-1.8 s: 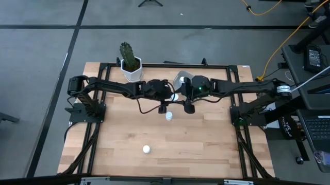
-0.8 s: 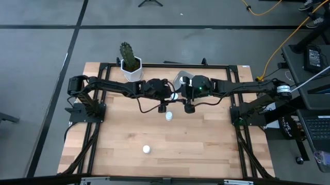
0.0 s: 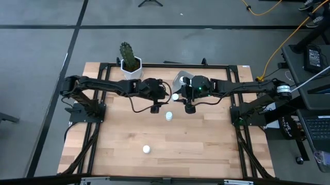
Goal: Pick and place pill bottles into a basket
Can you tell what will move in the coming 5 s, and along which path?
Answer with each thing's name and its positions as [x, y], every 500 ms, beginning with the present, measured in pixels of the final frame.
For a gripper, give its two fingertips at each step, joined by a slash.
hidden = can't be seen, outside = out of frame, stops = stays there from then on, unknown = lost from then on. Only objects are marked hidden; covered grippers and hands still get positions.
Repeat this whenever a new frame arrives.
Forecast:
white pill bottle: [175, 97] [176, 93] [177, 89] [178, 85] [178, 81] [178, 82] [177, 83] [177, 84] stops
robot's left gripper: [169, 96]/[168, 103] [154, 99]/[154, 101] [146, 105]/[146, 105] stops
robot's right gripper: [175, 101]/[174, 95] [175, 96]/[175, 91] [177, 87]/[177, 82] [176, 83]/[177, 79] [176, 83]/[178, 79] [176, 83]/[178, 79] [175, 85]/[177, 82] [176, 86]/[178, 82] stops

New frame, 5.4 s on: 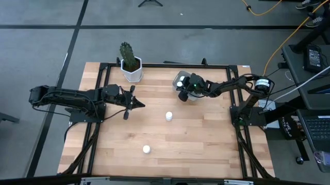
robot's left gripper: [145, 106]/[145, 106] [145, 106]/[145, 106] [145, 106]/[145, 106] [145, 106]/[145, 106] [145, 105]/[145, 106] [146, 101]/[145, 108] [146, 100]/[145, 110] [146, 111]/[145, 120] [144, 136]/[142, 146] [140, 142]/[139, 151] [144, 145]/[144, 155]
robot's right gripper: [177, 87]/[180, 83] [177, 87]/[180, 82] [176, 85]/[179, 79] [176, 84]/[178, 78] [176, 86]/[176, 85] [175, 88]/[175, 87] [175, 88]/[175, 88] [174, 94]/[174, 93] [175, 103]/[175, 103] [175, 107]/[175, 107] [175, 106]/[175, 106]

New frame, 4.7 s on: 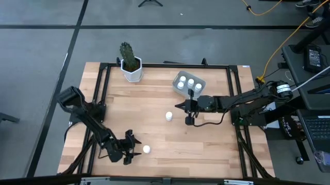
white pill bottle: [146, 149] [147, 149] [147, 148] [147, 148] [147, 148] [147, 145] [147, 138] [149, 126] [152, 112] [154, 102] [155, 98]
robot's left gripper: [142, 144]/[142, 153] [146, 144]/[146, 154] [148, 142]/[149, 152] [149, 142]/[150, 151] [150, 144]/[149, 150] [149, 144]/[149, 150] [149, 136]/[148, 142] [152, 124]/[151, 130] [156, 114]/[154, 120] [157, 100]/[157, 105] [157, 94]/[157, 100]
robot's right gripper: [175, 106]/[175, 106] [175, 107]/[175, 106] [175, 107]/[175, 106] [176, 107]/[176, 107] [176, 107]/[176, 107] [176, 107]/[176, 107] [177, 108]/[177, 107] [177, 104]/[177, 104] [178, 98]/[178, 98] [176, 91]/[176, 91] [175, 91]/[175, 90]

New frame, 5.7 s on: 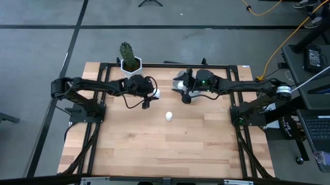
white pill bottle: [156, 94] [159, 92] [161, 91] [163, 90] [163, 90] [163, 90] [163, 90] [164, 90] [171, 88] [177, 88] [182, 87]
robot's left gripper: [159, 93]/[159, 98] [163, 92]/[163, 97] [165, 89]/[165, 95] [164, 90]/[164, 95] [164, 90]/[164, 95] [165, 90]/[164, 95] [165, 90]/[165, 96] [164, 89]/[163, 96] [157, 97]/[156, 101] [155, 101]/[154, 102] [152, 98]/[152, 98]
robot's right gripper: [172, 90]/[174, 80] [170, 94]/[171, 85] [169, 96]/[169, 87] [166, 96]/[166, 87] [163, 96]/[163, 87] [162, 94]/[162, 88] [162, 93]/[162, 88] [163, 93]/[163, 88] [169, 90]/[170, 85] [175, 90]/[175, 85] [183, 90]/[184, 85]

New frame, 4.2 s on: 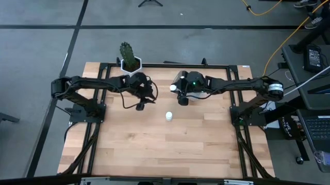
white pill bottle: [173, 88] [179, 88] [185, 87] stops
robot's left gripper: [156, 100]/[155, 103] [154, 101]/[154, 101] [150, 97]/[150, 97] stops
robot's right gripper: [171, 91]/[172, 86] [178, 89]/[179, 84] [184, 90]/[186, 85] [186, 87]/[188, 83] [185, 86]/[187, 82] [184, 87]/[186, 83] [185, 86]/[188, 83] [185, 87]/[188, 83] stops

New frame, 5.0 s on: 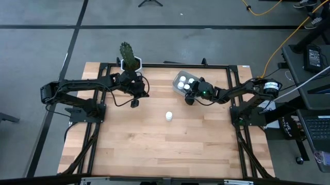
robot's left gripper: [149, 96]/[149, 96] [149, 96]/[149, 96] [149, 96]/[149, 96] [149, 96]/[149, 96] [152, 94]/[152, 100] [153, 102]/[151, 111] [151, 104]/[150, 112] [154, 109]/[153, 117] [158, 110]/[157, 118] [160, 111]/[158, 118] [164, 113]/[162, 121]
robot's right gripper: [184, 89]/[187, 85] [184, 90]/[187, 84] [183, 89]/[188, 83] [186, 86]/[189, 81] [192, 83]/[192, 82] [192, 83]/[192, 83] [191, 85]/[191, 84] stops

